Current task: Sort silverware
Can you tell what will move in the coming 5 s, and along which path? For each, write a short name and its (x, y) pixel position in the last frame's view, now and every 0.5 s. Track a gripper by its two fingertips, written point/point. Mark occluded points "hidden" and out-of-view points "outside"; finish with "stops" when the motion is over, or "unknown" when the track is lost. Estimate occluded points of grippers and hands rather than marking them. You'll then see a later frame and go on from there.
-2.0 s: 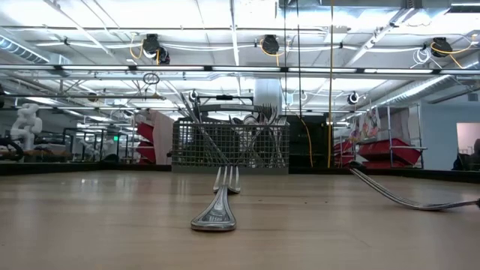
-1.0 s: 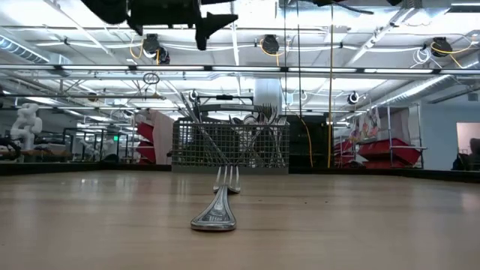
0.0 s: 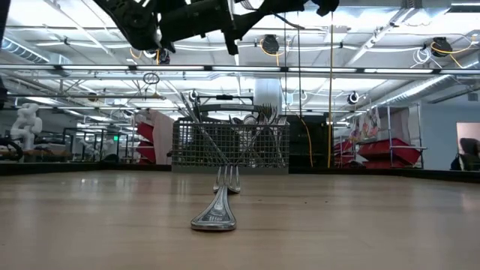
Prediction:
silver fork: (272, 13) (270, 19) (264, 33) (259, 60) (268, 86) (274, 111) (271, 130) (268, 135) (267, 136) hidden hidden
silver fork: (221, 200) (221, 200) (221, 200) (221, 200) (221, 200) (221, 200) (221, 200) (221, 200) (221, 200) (221, 200) (257, 194)
robot's left gripper: (266, 7)/outside (269, 5)/(269, 4) (265, 16)/(265, 16) (264, 38)/(264, 38) (278, 59)/(278, 59) (286, 89)/(286, 89) (286, 95)/(289, 94) (277, 46)/(281, 42) outside outside outside
robot's right gripper: (263, 14)/(263, 14) (262, 13)/(262, 13) (284, 27)/(293, 27) (316, 40)/(327, 41) (316, 37)/(325, 38) (318, 38)/(328, 39) (318, 41)/(327, 42) (322, 47)/(328, 51) (260, 100)/(273, 110) (222, 142)/(239, 144) (238, 205)/(257, 205)

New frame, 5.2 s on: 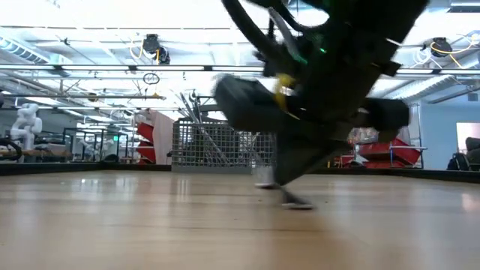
silver fork: (282, 191) (354, 191) (362, 193) (362, 193) (362, 193) (325, 125) (279, 51) (252, 36) (250, 57) (287, 75) (286, 88)
robot's right gripper: (295, 213)/(300, 212) (342, 142)/(342, 142) (365, 120)/(371, 120) (328, 171)/(362, 172) (344, 211)/(346, 211) (307, 109)/(307, 109) (285, 52)/(285, 52) (257, 48)/(257, 48) (244, 57)/(244, 57) (283, 70)/(283, 70) (282, 83)/(282, 83)

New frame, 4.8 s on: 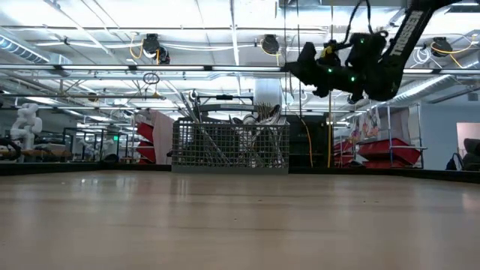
silver fork: (290, 81) (281, 98) (280, 114) (279, 129) (278, 135) stops
robot's left gripper: outside outside outside outside outside outside outside outside outside (120, 29)/(107, 20) (123, 47)/(112, 39)
robot's right gripper: (285, 65)/(285, 65) (276, 82)/(276, 82) (274, 95)/(275, 96) (273, 96)/(275, 100) (279, 39)/(277, 46) outside outside outside outside (419, 34)/(403, 39) (411, 46)/(399, 49)

